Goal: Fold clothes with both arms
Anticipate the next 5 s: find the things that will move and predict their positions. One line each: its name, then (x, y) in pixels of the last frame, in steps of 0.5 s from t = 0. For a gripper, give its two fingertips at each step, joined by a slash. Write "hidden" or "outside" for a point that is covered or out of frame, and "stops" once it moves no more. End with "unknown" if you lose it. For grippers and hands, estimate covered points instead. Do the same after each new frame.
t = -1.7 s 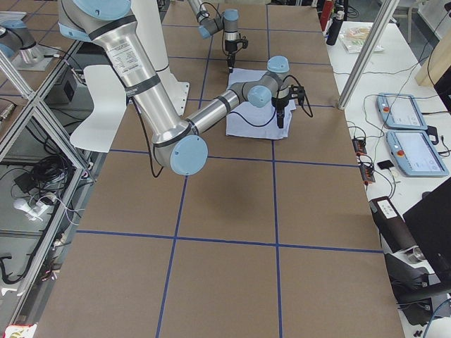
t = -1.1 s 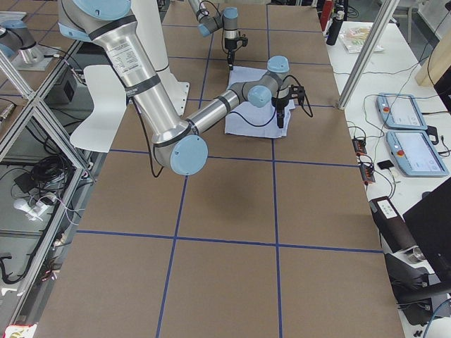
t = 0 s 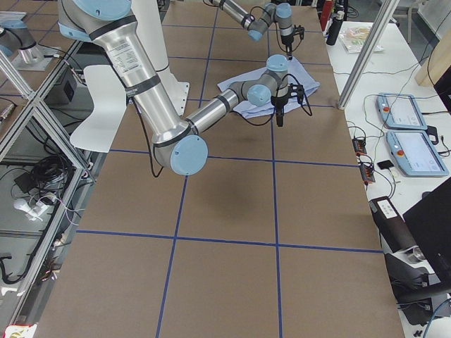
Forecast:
light blue cloth: (268, 88) (276, 88) (277, 88) (278, 89) (278, 89) (278, 89) (278, 89) (278, 89) (275, 90) (273, 92) (271, 93)
robot's left gripper: (290, 60)/(290, 60) (306, 61)/(306, 61) (298, 53)/(297, 60) (294, 50)/(292, 57) (293, 51)/(292, 57) (293, 50)/(292, 57) (293, 51)/(291, 57) (293, 51)/(291, 57) (293, 50)/(291, 57) (280, 51)/(279, 55) (243, 60)/(243, 63)
robot's right gripper: (280, 112)/(280, 126) (278, 109)/(277, 123) (266, 98)/(261, 111) (247, 95)/(240, 107) (242, 99)/(237, 108) (245, 103)/(241, 111) (246, 105)/(242, 112) (245, 105)/(243, 108) (243, 103)/(243, 104) (238, 100)/(238, 100) (232, 102)/(232, 102)

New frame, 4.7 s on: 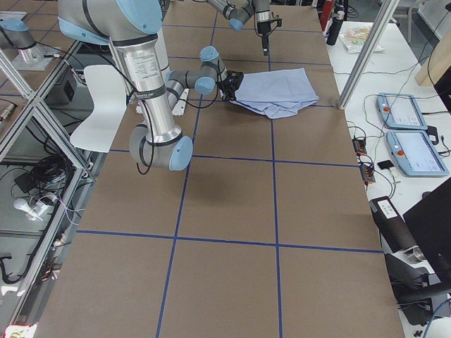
light blue cloth: (272, 92) (270, 93) (270, 93) (270, 93) (270, 93) (270, 93) (269, 93) (257, 96) (245, 99) (242, 101) (247, 102)
robot's left gripper: (267, 54)/(266, 56) (233, 66)/(233, 68) (219, 75)/(220, 78) (216, 78)/(217, 81) (217, 82)/(218, 84) (217, 83)/(217, 84) (217, 83)/(217, 83) (213, 76)/(213, 76) (203, 58)/(203, 58) (222, 61)/(222, 61) (250, 65)/(250, 65)
robot's right gripper: (235, 100)/(235, 101) (232, 102)/(232, 102) (232, 102)/(232, 103) (232, 102)/(232, 103) (232, 102)/(232, 103) (232, 102)/(232, 102) (232, 103)/(232, 103) (222, 104)/(222, 104) (206, 91)/(206, 92) (223, 92)/(223, 92) (252, 98)/(251, 98)

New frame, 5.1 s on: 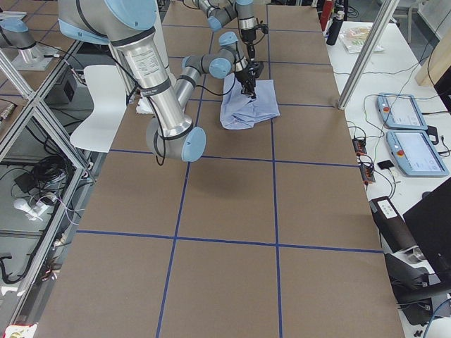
light blue cloth: (248, 102) (253, 101) (258, 100) (261, 99) stops
robot's left gripper: (254, 67)/(254, 67) (266, 76)/(266, 76) (272, 77)/(272, 77) (278, 61)/(277, 65) (278, 54)/(276, 59) (278, 54)/(276, 59) (278, 54)/(276, 59) (277, 53)/(276, 59) (275, 45)/(273, 50) (275, 19)/(270, 27) outside/(263, 6)
robot's right gripper: (256, 99)/(256, 99) (269, 106)/(269, 106) (274, 109)/(274, 110) (278, 92)/(275, 100) (263, 83)/(259, 94) (255, 93)/(253, 102) (271, 103)/(272, 112) (284, 102)/(286, 112) (291, 101)/(294, 113) (284, 118)/(291, 130) (265, 162)/(273, 180)

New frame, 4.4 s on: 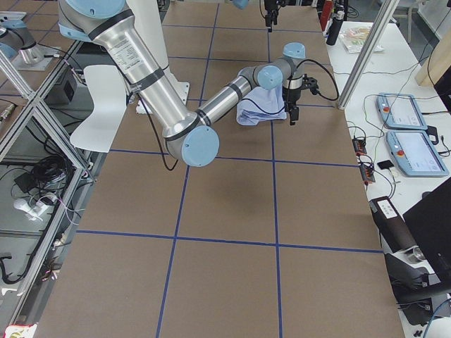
robot's left gripper: (275, 26)/(270, 33) (270, 1)/(265, 9) outside outside outside outside stops
robot's right gripper: (286, 113)/(292, 125) (271, 153)/(279, 170) (240, 192)/(247, 214) (220, 206)/(223, 230) (225, 205)/(226, 230) (227, 204)/(228, 228) (227, 204)/(228, 228) (227, 202)/(228, 226) stops

